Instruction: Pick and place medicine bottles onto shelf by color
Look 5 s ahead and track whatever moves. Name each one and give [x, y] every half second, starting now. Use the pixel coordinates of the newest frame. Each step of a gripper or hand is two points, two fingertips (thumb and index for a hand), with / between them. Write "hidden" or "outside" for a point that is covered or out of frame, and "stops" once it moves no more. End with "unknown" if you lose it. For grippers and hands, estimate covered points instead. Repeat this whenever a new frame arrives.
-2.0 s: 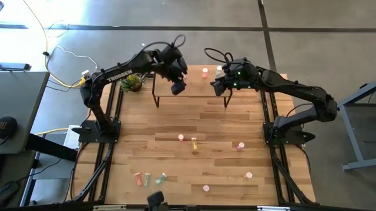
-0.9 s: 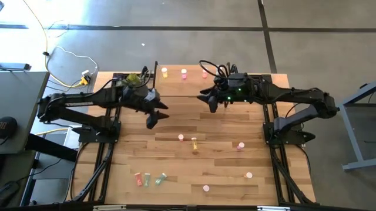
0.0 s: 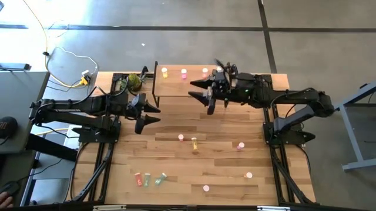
red bottle with white cap: [181, 138] [181, 138] [181, 138] [181, 138] [181, 138] [181, 138] [184, 127] [187, 115] [199, 93] [213, 67] [209, 76]
human hand: [1, 195]/[8, 193] [6, 186]/[15, 187] [6, 186]/[15, 187] [6, 188]/[15, 188] [7, 188]/[15, 188] [8, 188]/[16, 188] [8, 187]/[16, 188] [8, 186]/[16, 188] [5, 186]/[14, 187] [2, 186]/[11, 187] outside
robot's left gripper: [161, 112]/[161, 120] [161, 112]/[161, 120] [161, 111]/[161, 118] [161, 111]/[161, 119] [160, 111]/[161, 119] [160, 112]/[160, 119] [160, 112]/[160, 119] [160, 112]/[160, 119] [161, 106]/[162, 114] [161, 95]/[163, 104] [158, 85]/[162, 92]
robot's right gripper: [188, 93]/[190, 85] [180, 126]/[181, 117] [179, 138]/[180, 129] [180, 141]/[180, 133] [179, 142]/[180, 134] [179, 140]/[180, 136] [179, 137]/[179, 133] [183, 119]/[184, 115] [197, 91]/[200, 87] [213, 67]/[216, 63] [207, 75]/[209, 72]

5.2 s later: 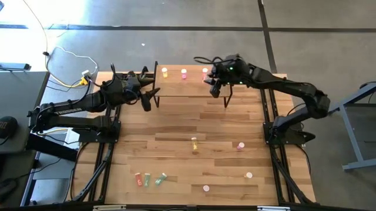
robot's left gripper: [156, 80]/[160, 88] [154, 76]/[158, 83] [153, 75]/[158, 82] [153, 75]/[158, 82] [153, 75]/[158, 82] [153, 75]/[158, 82] [153, 76]/[158, 83] [156, 85]/[159, 91] [158, 98]/[160, 105] [156, 117]/[157, 124] [152, 132]/[154, 138]
robot's right gripper: [204, 81]/[205, 78] [203, 83]/[205, 79] [204, 80]/[205, 76] [203, 83]/[205, 80] [202, 84]/[204, 81] [203, 84]/[205, 79] [202, 82]/[205, 76] [203, 89]/[206, 84] [204, 106]/[207, 102] [211, 112]/[215, 108] [211, 110]/[215, 106]

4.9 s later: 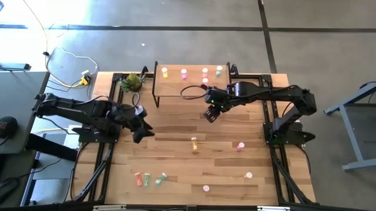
robot's left gripper: [153, 130]/[154, 135] [152, 146]/[155, 151] [157, 164]/[160, 169] [156, 174]/[159, 180] [159, 177]/[162, 184] [156, 174]/[159, 181] [158, 174]/[161, 181] [161, 178]/[164, 185] [161, 176]/[163, 182] [162, 177]/[163, 180] [175, 162]/[176, 165]
robot's right gripper: [211, 111]/[215, 107] [212, 108]/[216, 104] [213, 104]/[217, 100] [213, 103]/[217, 98] [213, 103]/[217, 98] [213, 103]/[216, 98] [211, 102]/[215, 98] [211, 102]/[215, 98] [211, 103]/[214, 99] [210, 105]/[214, 100] [211, 107]/[213, 101]

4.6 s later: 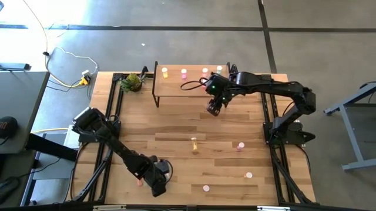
green bottle with white cap: hidden hidden [193, 131] [200, 110] [203, 98] [203, 97] [203, 96] [206, 94] [222, 81] [229, 75] [223, 79]
robot's left gripper: [163, 176]/[164, 180] [179, 156]/[180, 159] [193, 131]/[194, 134] [203, 109]/[203, 112] [205, 99]/[205, 103] [205, 98]/[206, 102] [205, 97]/[206, 101] [205, 94]/[206, 102] [200, 84]/[202, 93] stops
robot's right gripper: [210, 106]/[213, 101] [212, 106]/[213, 101] [207, 103]/[209, 97] [206, 98]/[207, 90] [205, 99]/[205, 91] [202, 99]/[202, 92] [202, 98]/[202, 94] [204, 95]/[205, 91] [224, 72]/[227, 68] [225, 78]/[227, 75] [216, 82]/[218, 79]

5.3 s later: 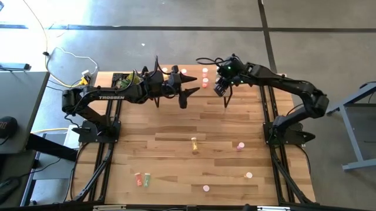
robot's left gripper: [198, 79]/[200, 88] [197, 77]/[200, 86] [197, 77]/[200, 86] [197, 77]/[200, 86] [196, 78]/[199, 86] [191, 78]/[194, 87] [190, 80]/[193, 88] [190, 80]/[193, 88] [190, 83]/[193, 91] [190, 94]/[192, 102] [185, 102]/[186, 111]
robot's right gripper: [216, 83]/[218, 80] [216, 83]/[219, 80] [216, 83]/[219, 80] [216, 83]/[219, 78] [219, 82]/[223, 77] [230, 95]/[236, 91] [234, 118]/[239, 115] [238, 137]/[243, 134] [245, 152]/[249, 147] [238, 165]/[240, 158] [225, 174]/[224, 167]

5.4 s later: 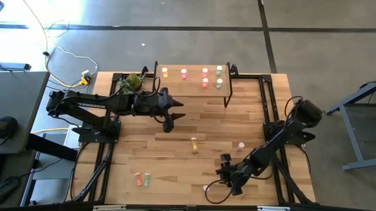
pink bottle with white cap: [206, 188] [206, 188] [206, 188] [206, 188] [206, 189] [206, 189] [205, 185] [203, 181] [197, 164] [191, 144] [187, 132]
robot's left gripper: [184, 106]/[186, 115] [184, 107]/[186, 116] [184, 110]/[185, 119] [184, 109]/[185, 118] [184, 109]/[185, 118] [184, 109]/[185, 118] [184, 110]/[185, 119] [177, 121]/[178, 129] [176, 130]/[175, 138] [177, 130]/[174, 139] [181, 127]/[179, 136]
robot's right gripper: [219, 183]/[217, 175] [213, 189]/[212, 182] [212, 189]/[210, 181] [210, 192]/[208, 184] [207, 193]/[205, 186] [206, 192]/[205, 187] [206, 192]/[205, 188] [202, 186]/[202, 183] [197, 166]/[197, 163] [188, 146]/[189, 143] [184, 129]/[185, 127]

